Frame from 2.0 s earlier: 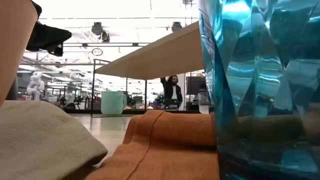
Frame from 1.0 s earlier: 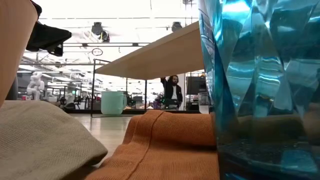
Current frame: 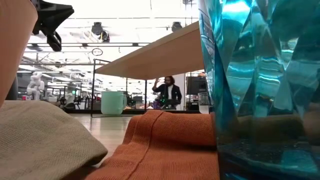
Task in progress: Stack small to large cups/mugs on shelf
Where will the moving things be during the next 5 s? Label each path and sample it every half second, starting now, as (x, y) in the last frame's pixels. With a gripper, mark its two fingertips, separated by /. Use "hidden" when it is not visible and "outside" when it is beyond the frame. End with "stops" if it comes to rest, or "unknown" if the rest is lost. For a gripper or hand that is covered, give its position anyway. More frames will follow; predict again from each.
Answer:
small clear cup: (206, 103) (206, 103) (206, 103) (206, 103) (206, 103) (206, 103) (206, 103) (206, 103) (201, 103) (196, 104) (181, 105)
left gripper: (74, 10)/(59, 51) (66, 3)/(54, 24) outside outside outside outside outside outside outside outside outside

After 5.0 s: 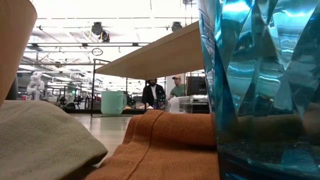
small clear cup: (181, 105) (178, 105) (178, 105) (178, 105) (178, 105) (178, 105) (175, 105) stops
right gripper: outside (188, 75)/(196, 86) (184, 78)/(191, 90) (191, 90)/(197, 102) (192, 88)/(196, 101) (186, 85)/(188, 99) (183, 83)/(184, 96) (185, 86)/(187, 98) (184, 89)/(187, 98) (182, 94)/(186, 104) (182, 93)/(183, 102)

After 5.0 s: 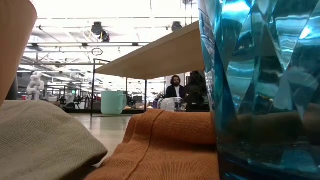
small clear cup: (173, 105) (170, 103) (171, 102) (178, 87) hidden hidden hidden hidden hidden hidden hidden
right gripper: (182, 93)/(183, 102) (179, 95)/(182, 100) (179, 92)/(182, 94) (185, 79)/(187, 85) outside outside outside outside outside outside outside

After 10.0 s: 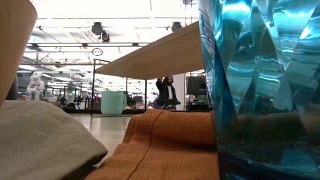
tan cup: (11, 45) (11, 45) (12, 45) (12, 46) (12, 46) (13, 46) (14, 46) (4, 14) hidden hidden hidden
left gripper: outside outside outside outside (18, 15)/(24, 33) (18, 17)/(24, 35) (15, 28)/(24, 40) (6, 15)/(18, 29) outside outside outside

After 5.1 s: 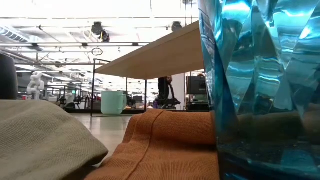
tan cup: hidden (160, 3) (173, 4) (182, 5) (182, 6) (185, 8) (189, 9) (191, 8) (188, 8) stops

